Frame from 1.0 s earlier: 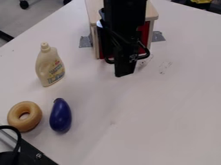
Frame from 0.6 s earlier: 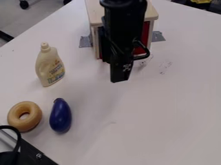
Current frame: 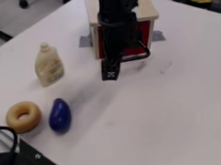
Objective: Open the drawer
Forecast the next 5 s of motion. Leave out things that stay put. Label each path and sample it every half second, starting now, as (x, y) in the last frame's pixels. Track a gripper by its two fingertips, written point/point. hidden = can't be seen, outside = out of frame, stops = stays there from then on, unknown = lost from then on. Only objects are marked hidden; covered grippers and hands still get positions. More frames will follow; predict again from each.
red wooden drawer with black handle: (122, 34) (122, 34) (122, 34) (122, 34) (122, 34) (122, 34) (122, 34) (122, 36) (122, 41) (123, 48) (123, 53)
black robot gripper: (110, 79)/(111, 59) (114, 80)/(111, 60) (118, 81)/(111, 62) (123, 79)/(115, 60) (128, 75)/(122, 56) (130, 74)/(125, 64) (131, 75)/(125, 70) (131, 78)/(124, 73) (130, 85)/(124, 80) (130, 95)/(124, 89) (129, 103)/(123, 95)

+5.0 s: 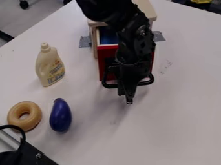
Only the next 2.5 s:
red wooden drawer with black handle: (123, 53) (124, 57) (125, 59) stops
black robot gripper: (129, 103)/(123, 95) (131, 110)/(124, 101) (134, 113)/(126, 105) (136, 113)/(127, 103) (132, 112)/(124, 90) (136, 109)/(128, 86)

